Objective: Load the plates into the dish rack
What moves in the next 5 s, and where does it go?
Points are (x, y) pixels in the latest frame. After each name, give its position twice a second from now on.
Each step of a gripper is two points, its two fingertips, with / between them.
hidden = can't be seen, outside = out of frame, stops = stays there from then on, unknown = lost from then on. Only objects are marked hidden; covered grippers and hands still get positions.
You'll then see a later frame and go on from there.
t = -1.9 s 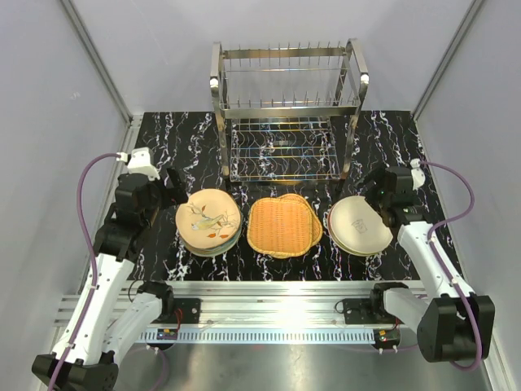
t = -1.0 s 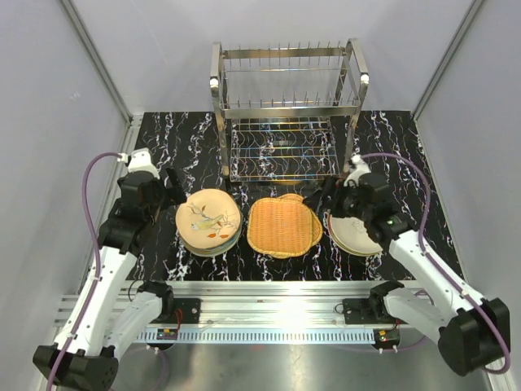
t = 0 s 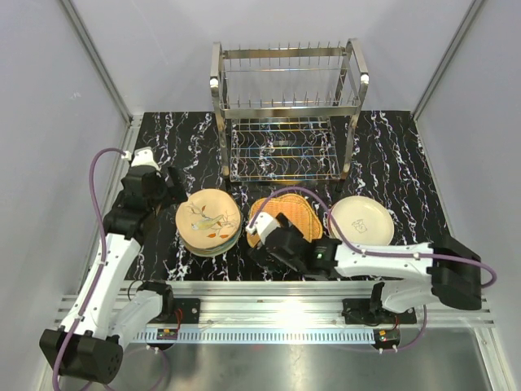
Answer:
orange woven square plate: (280, 226) (281, 226) (281, 225) (282, 223) (279, 223) (275, 224) (270, 221) (274, 217) (278, 207) (269, 174) (264, 117)
robot's right gripper: (262, 254)/(279, 232) (248, 254)/(263, 234) (251, 245)/(262, 233) (257, 242)/(262, 236) (256, 238)/(259, 234) (254, 232)/(257, 230) (262, 216)/(264, 214) (267, 207)/(269, 206) (275, 196)/(277, 195) (271, 169)/(273, 168) (277, 104)/(279, 104)

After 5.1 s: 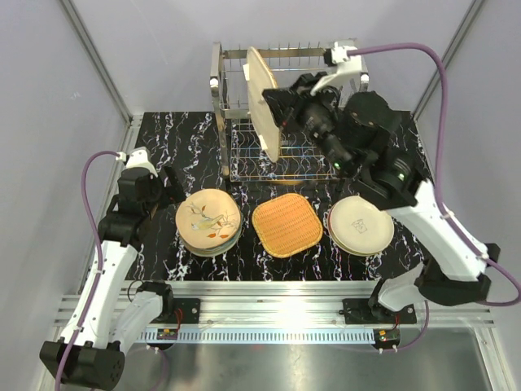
orange woven square plate: (264, 104) (248, 54) (237, 43) (229, 41) (233, 45) (234, 48) (234, 52) (234, 56) (233, 62) (236, 62) (238, 62)
robot's left gripper: (151, 194)/(181, 186) (153, 194)/(182, 186) (158, 193)/(187, 185) (163, 193)/(191, 186) (166, 194)/(194, 187) (168, 194)/(196, 188) stops
robot's right gripper: (266, 89)/(269, 89) (247, 41)/(251, 40) (231, 31)/(235, 30) (224, 29)/(227, 29) (230, 25)/(233, 25) (233, 23)/(236, 23) (232, 29)/(235, 30) (233, 33)/(236, 33) (232, 32)/(238, 32) (223, 33)/(236, 34) (208, 42)/(224, 41)

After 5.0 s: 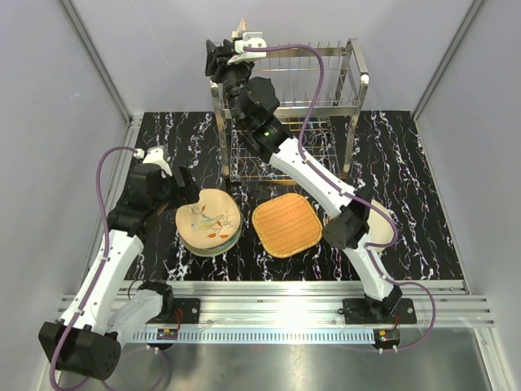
orange woven square plate: (238, 62) (238, 62) (238, 62) (238, 62) (237, 62) (234, 61) (232, 61) (229, 61) (225, 62) stops
robot's right gripper: (207, 42)/(222, 41) (197, 47)/(215, 43) (212, 36)/(235, 32) (241, 37)/(264, 39) (217, 55)/(238, 55) (209, 57)/(228, 56) (208, 60)/(227, 58) (206, 57)/(223, 55) (209, 73)/(230, 69) (225, 64)/(248, 57) (275, 124)/(296, 114)

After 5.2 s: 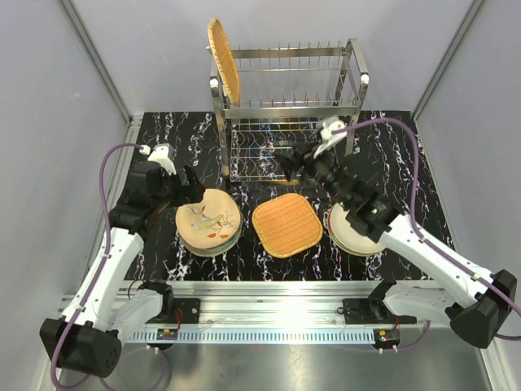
orange woven square plate: (287, 225) (287, 225) (287, 225) (288, 224) (289, 222) (291, 220) (282, 225) (273, 230) (267, 232) stops
robot's left gripper: (177, 191)/(204, 187) (173, 192)/(200, 189) (168, 191)/(196, 187) (169, 191)/(196, 187) (170, 191)/(197, 187) (171, 192)/(197, 187) (171, 192)/(197, 187) (182, 189)/(207, 187) (212, 196)/(234, 198) (236, 214)/(254, 207) (244, 218)/(250, 215)
robot's right gripper: (276, 153)/(292, 145) (264, 232)/(279, 217) (265, 266)/(279, 249) (265, 261)/(278, 246) (270, 246)/(278, 238) (276, 244)/(278, 241) (262, 242)/(264, 240) (264, 246)/(266, 244) (262, 246)/(264, 244) (260, 248)/(262, 247) (258, 250)/(260, 248)

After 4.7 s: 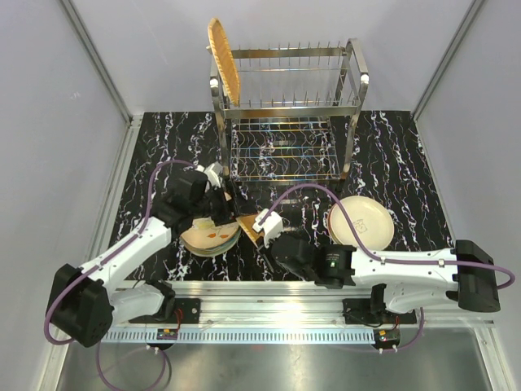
orange woven square plate: (264, 235) (267, 233) (274, 232) (274, 233) (269, 232) (268, 231) (269, 229) (273, 224) (281, 159) (267, 76) (258, 39)
robot's left gripper: (241, 217)/(256, 211) (244, 220)/(249, 217) (251, 224)/(251, 224) (250, 226)/(251, 226) (244, 220)/(245, 220) (243, 223)/(244, 223) (240, 220)/(253, 215) (230, 188)/(254, 184) (161, 178)/(193, 173) (157, 187)/(191, 184) (156, 189)/(189, 186)
robot's right gripper: (258, 249)/(260, 247) (258, 252)/(260, 250) (253, 266)/(262, 256) (247, 268)/(266, 248) (248, 264)/(268, 247) (257, 249)/(265, 244) (268, 246)/(270, 246) (273, 246)/(274, 245) (270, 194)/(272, 193) (255, 100)/(258, 100) (245, 43)/(248, 43)

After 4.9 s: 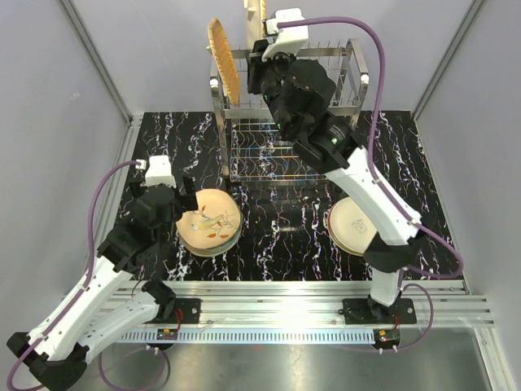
orange woven square plate: (257, 40) (259, 37) (250, 48) (250, 49) (248, 51) (246, 54) (243, 57) stops
robot's right gripper: (248, 51)/(250, 50) (249, 49)/(251, 49) (242, 59)/(243, 58) (242, 59)/(244, 59) (239, 55)/(241, 55) (239, 54)/(241, 54) (234, 68)/(236, 67) (234, 70)/(236, 69) (229, 68)/(239, 67) (227, 68)/(237, 66) (223, 63)/(238, 61)

